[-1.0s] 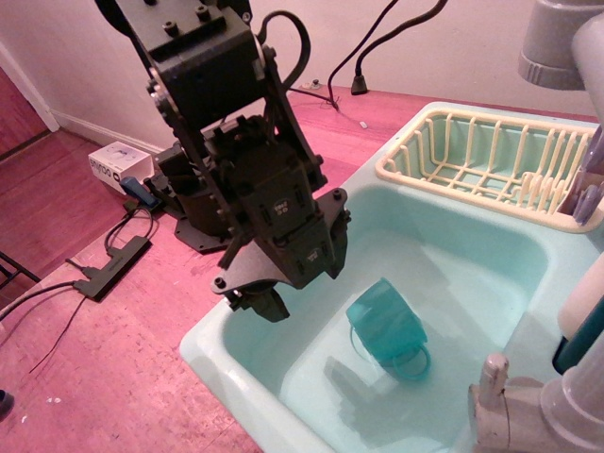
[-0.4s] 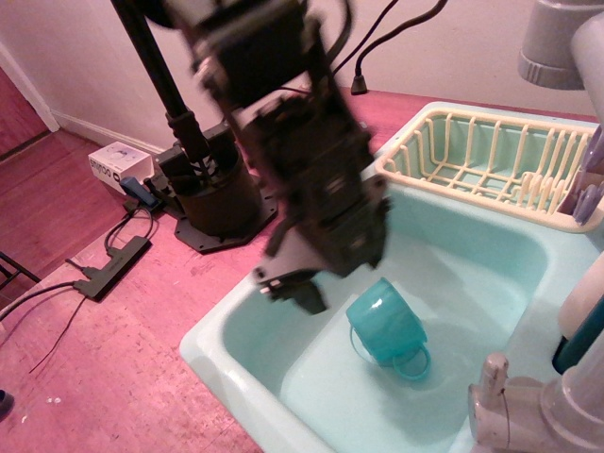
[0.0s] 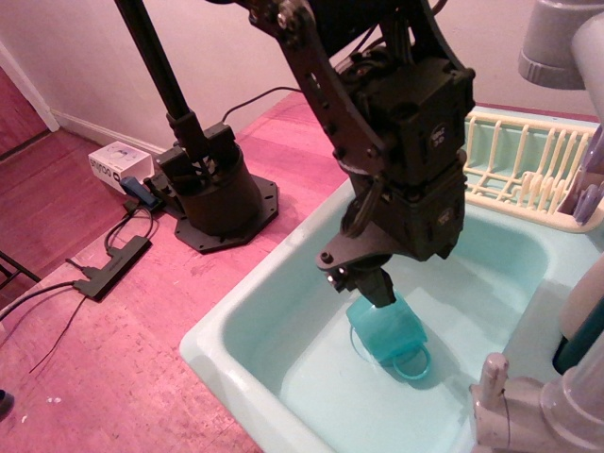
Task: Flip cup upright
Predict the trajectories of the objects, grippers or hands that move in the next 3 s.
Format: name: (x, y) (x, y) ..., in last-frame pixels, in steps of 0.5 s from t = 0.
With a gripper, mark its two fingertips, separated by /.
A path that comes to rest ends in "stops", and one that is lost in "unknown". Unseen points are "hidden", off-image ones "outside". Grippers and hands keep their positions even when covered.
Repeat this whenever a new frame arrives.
teal plastic cup: (388, 327) (385, 327) (380, 319) (380, 311) stops
black robot gripper: (386, 304)/(444, 258) (360, 337)/(413, 290) (336, 344)/(380, 302) (335, 331)/(377, 295) (326, 319)/(378, 281) (318, 301)/(379, 261) (311, 262)/(377, 216)

